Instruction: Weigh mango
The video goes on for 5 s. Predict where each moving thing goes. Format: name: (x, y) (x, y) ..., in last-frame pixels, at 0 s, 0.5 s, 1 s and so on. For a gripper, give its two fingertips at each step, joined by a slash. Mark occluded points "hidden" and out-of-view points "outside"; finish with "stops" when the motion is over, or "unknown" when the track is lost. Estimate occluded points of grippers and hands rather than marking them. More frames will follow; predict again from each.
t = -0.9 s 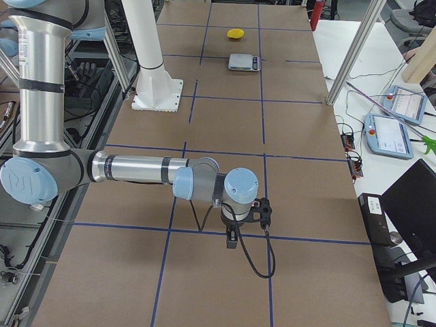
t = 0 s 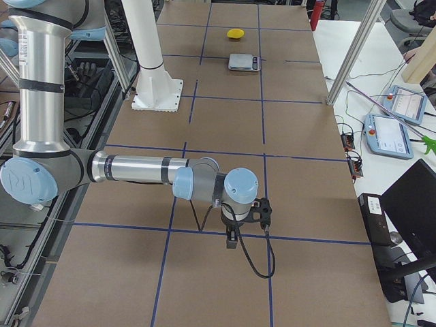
yellow mango: (235, 33) (235, 33) (235, 33) (235, 33) (235, 33) (237, 35) (241, 39) (244, 44) (241, 55) stops
right gripper: outside outside (239, 25)/(239, 20) (238, 29)/(238, 24) (236, 34)/(236, 29) (236, 39)/(237, 34) (241, 43)/(241, 38) (244, 48)/(244, 43) (241, 60)/(242, 55) (243, 59)/(244, 53) (245, 58)/(245, 52)

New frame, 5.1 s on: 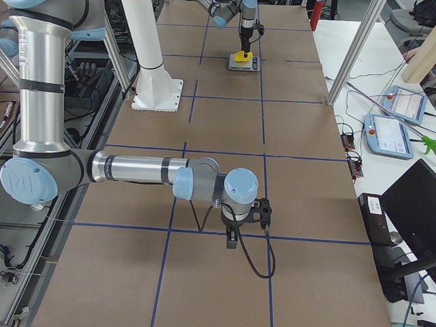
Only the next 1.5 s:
right gripper: (246, 58)/(246, 51) (250, 30)/(250, 24) outside outside

